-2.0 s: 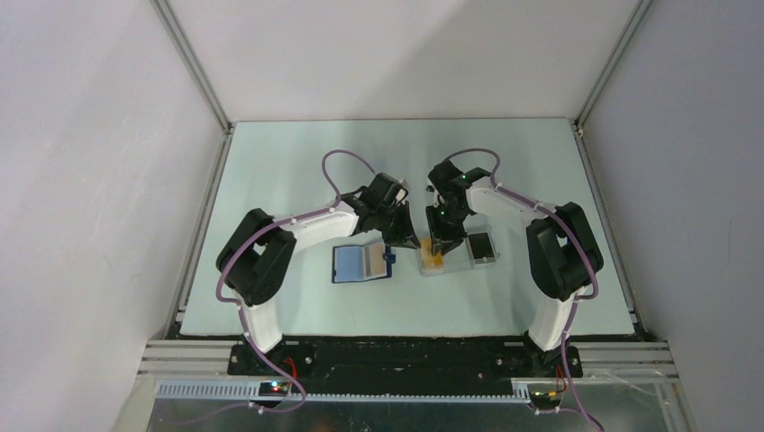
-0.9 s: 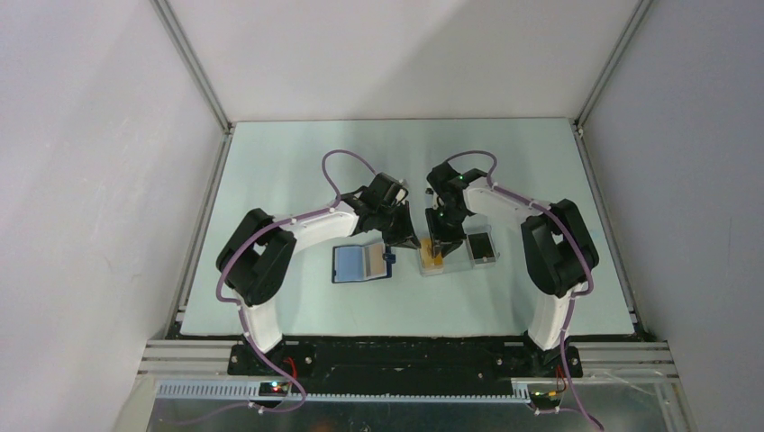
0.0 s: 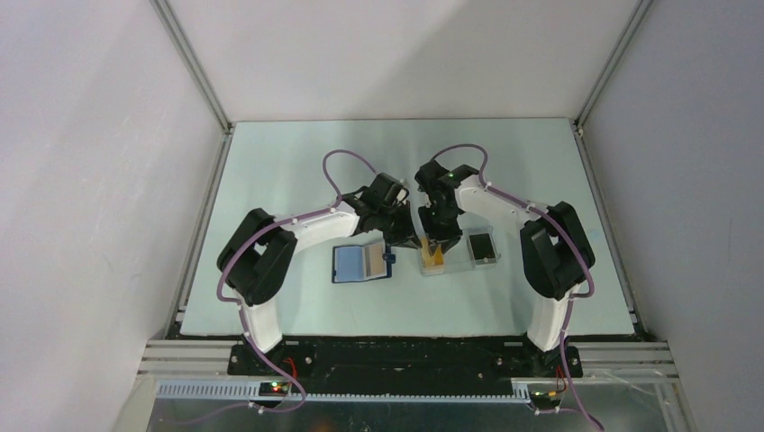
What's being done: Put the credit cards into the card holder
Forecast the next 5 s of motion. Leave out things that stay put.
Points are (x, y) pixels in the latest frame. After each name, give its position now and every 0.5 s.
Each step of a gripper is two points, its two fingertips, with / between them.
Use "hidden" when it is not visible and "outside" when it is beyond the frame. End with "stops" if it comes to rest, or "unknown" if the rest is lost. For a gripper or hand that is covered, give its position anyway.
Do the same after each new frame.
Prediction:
orange credit card: (432, 252) (434, 252) (434, 252) (433, 253) (433, 253) (433, 253) (433, 253) (433, 253) (435, 253) (447, 253) (456, 253)
orange credit card: (432, 253) (433, 253) (433, 253) (433, 253) (433, 253) (433, 253) (433, 253) (433, 253) (435, 253) (447, 253) (458, 254)
robot's right gripper: (432, 254)/(442, 252) (430, 254)/(443, 251) (435, 253)/(448, 252) (437, 254)/(443, 253) (443, 253)/(449, 252) (442, 254)/(446, 254) (441, 253)/(441, 253) (439, 249)/(439, 249) (426, 247)/(428, 248) (437, 246)/(448, 248) (444, 245)/(460, 247)

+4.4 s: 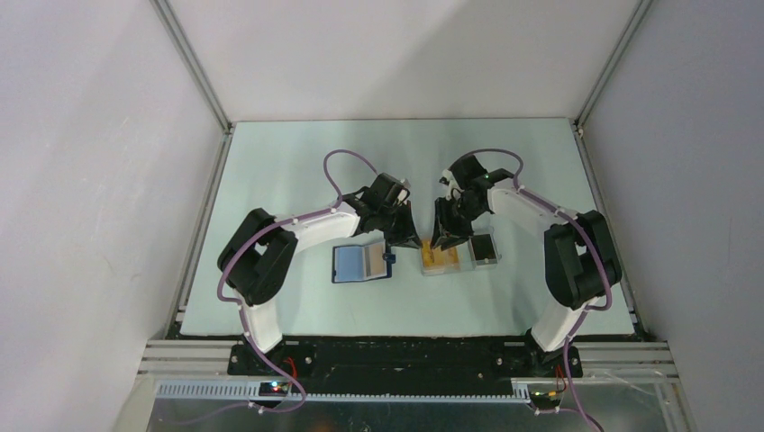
orange credit card: (445, 253) (455, 253) (460, 254) (461, 254) (461, 253) (461, 248) (447, 224) (380, 238) (368, 257) (376, 264) (374, 266)
orange credit card: (445, 253) (456, 254) stops
robot's left gripper: (422, 246)/(422, 246) (422, 246)/(422, 246) (422, 246)/(422, 246) (422, 246)/(422, 246) (422, 246)/(422, 246) (418, 246)/(425, 245) (391, 218)/(408, 212) (326, 260)/(339, 251) (322, 270)/(334, 264) (329, 263)/(341, 257) (333, 259)/(343, 254)
robot's right gripper: (432, 247)/(441, 248) (445, 245)/(461, 246) (435, 257)/(450, 257) (442, 257)/(446, 257) (452, 254)/(455, 254) (454, 250)/(454, 250) (448, 226)/(448, 226) (381, 241)/(381, 241) (366, 261)/(366, 261) (378, 267)/(378, 267) (376, 269)/(376, 269)

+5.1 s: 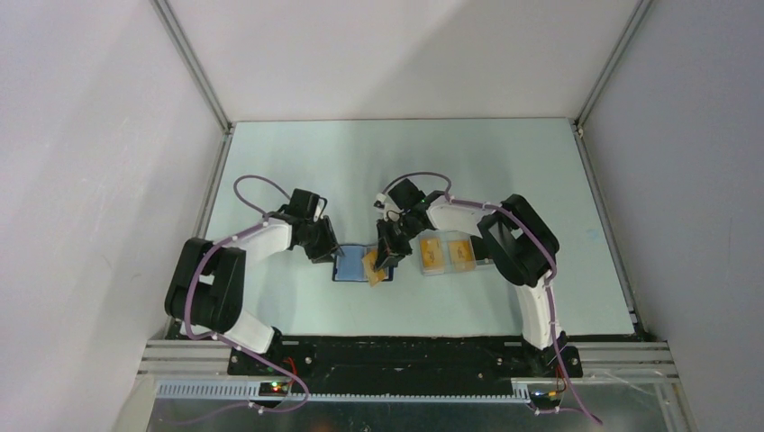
robot's right gripper: (376, 269)/(376, 269) (373, 265)/(373, 265) (373, 260)/(373, 260) (371, 259)/(371, 259) (370, 258)/(370, 258) (363, 260)/(371, 262) (359, 259)/(374, 260) (361, 260)/(379, 261) (353, 266)/(372, 266) (353, 269)/(374, 269) (354, 272)/(371, 272)

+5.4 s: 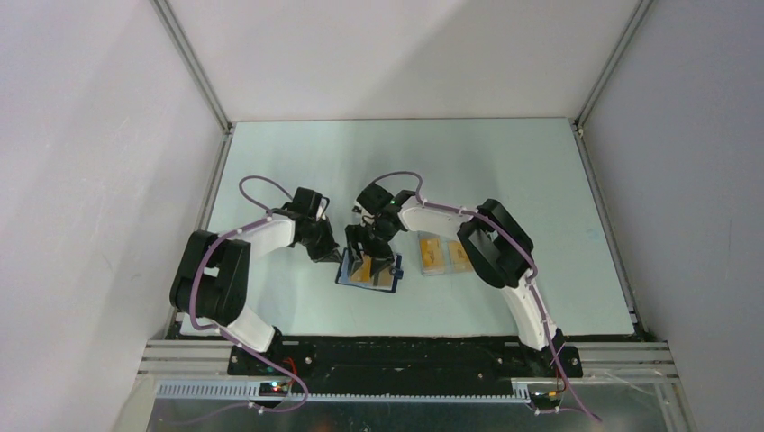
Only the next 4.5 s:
robot's left gripper: (341, 259)/(341, 259) (343, 259)/(343, 259) (343, 259)/(343, 259) (342, 259)/(342, 259) (330, 258)/(338, 255) (347, 259)/(354, 256) (353, 260)/(360, 256) (350, 263)/(359, 258) (355, 261)/(361, 257) (358, 256)/(363, 253)
robot's right gripper: (350, 275)/(369, 275) (356, 273)/(376, 271) (362, 271)/(377, 271) (351, 275)/(365, 276) (358, 272)/(377, 270) (370, 272)/(385, 271) (382, 279)/(382, 279) stops

